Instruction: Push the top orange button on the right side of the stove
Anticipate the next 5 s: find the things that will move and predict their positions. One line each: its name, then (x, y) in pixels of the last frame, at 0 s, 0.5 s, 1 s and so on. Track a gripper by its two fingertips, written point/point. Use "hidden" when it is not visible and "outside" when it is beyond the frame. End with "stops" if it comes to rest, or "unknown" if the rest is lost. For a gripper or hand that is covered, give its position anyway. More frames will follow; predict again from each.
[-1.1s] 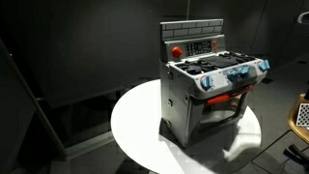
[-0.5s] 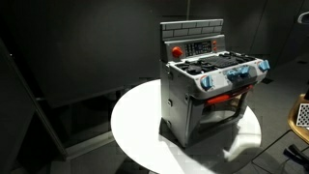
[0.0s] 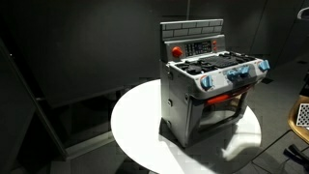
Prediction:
black robot gripper: (303, 95)/(307, 99) (280, 72)/(295, 69) (254, 51)/(270, 45) (238, 41)/(255, 36) (228, 39)/(247, 34) (224, 41)/(243, 37) (220, 44)/(239, 39) (216, 45)/(235, 40) (215, 45)/(234, 40) (221, 42)/(239, 38) (239, 39)/(258, 33)

